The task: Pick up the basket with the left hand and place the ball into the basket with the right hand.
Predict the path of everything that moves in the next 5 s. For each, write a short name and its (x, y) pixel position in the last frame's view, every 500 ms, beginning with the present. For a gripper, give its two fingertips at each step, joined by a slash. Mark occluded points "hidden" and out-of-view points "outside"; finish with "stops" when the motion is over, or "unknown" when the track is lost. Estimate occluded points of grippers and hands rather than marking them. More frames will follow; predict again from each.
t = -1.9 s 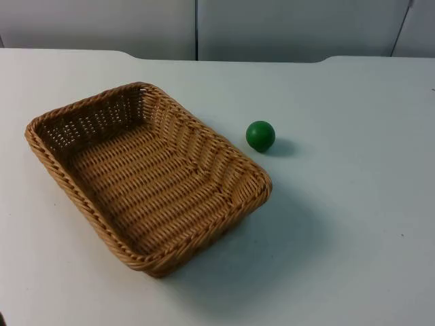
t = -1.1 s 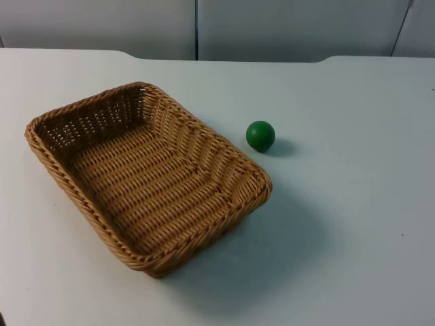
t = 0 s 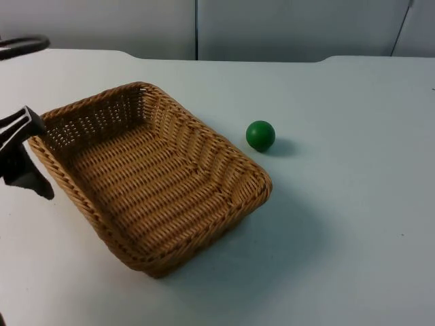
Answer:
brown wicker basket: (148, 177) (148, 177) (148, 177) (155, 172) (162, 167) (151, 160) (142, 157) stops
robot's left gripper: outside/(40, 198) (21, 192)/(68, 156) (25, 218)/(71, 185) (55, 201)/(83, 177) (81, 177)/(87, 171) (72, 143)/(78, 136) (53, 151)/(60, 145) stops
robot's right gripper: outside outside outside outside outside outside outside outside outside (372, 49)/(430, 63) (323, 42)/(354, 46)

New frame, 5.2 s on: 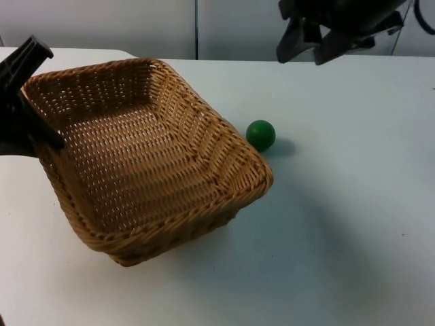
green ball: (260, 136) (260, 136) (260, 136) (260, 136) (260, 136) (260, 136) (257, 106) (228, 52) (169, 56) (136, 120) (129, 137)
robot's right gripper: (289, 52)/(319, 54) (263, 118)/(290, 115) (260, 128)/(286, 122) (249, 125)/(274, 116) (248, 139)/(273, 130) (247, 138)/(272, 128) (249, 145)/(270, 138) outside (154, 64)/(176, 63) (109, 119)/(131, 113) (112, 139)/(136, 132)

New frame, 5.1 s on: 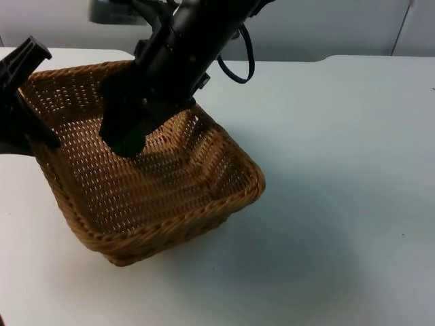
brown wicker basket: (138, 160) (138, 160) (130, 152) (122, 145) (132, 165) (145, 180) (167, 179) (169, 182) stops
green ball: (127, 140) (145, 134) (144, 127) (143, 120) (164, 143) (183, 161) (195, 157) stops
robot's left gripper: (50, 150)/(56, 144) (49, 150)/(56, 144) (49, 150)/(55, 143) (37, 138)/(43, 132) (80, 133)/(86, 128) (70, 152)/(77, 148) (87, 156)/(94, 150) (85, 158)/(113, 134) (46, 157)/(76, 138) (32, 109)/(32, 109) outside
robot's right gripper: (108, 137)/(138, 130) (120, 66)/(153, 61) outside outside outside outside outside outside outside outside outside

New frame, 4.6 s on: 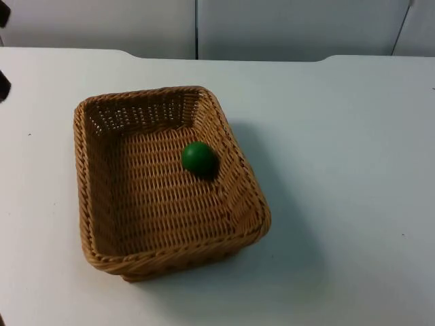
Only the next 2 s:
robot's left gripper: (2, 90)/(2, 90) outside outside stops

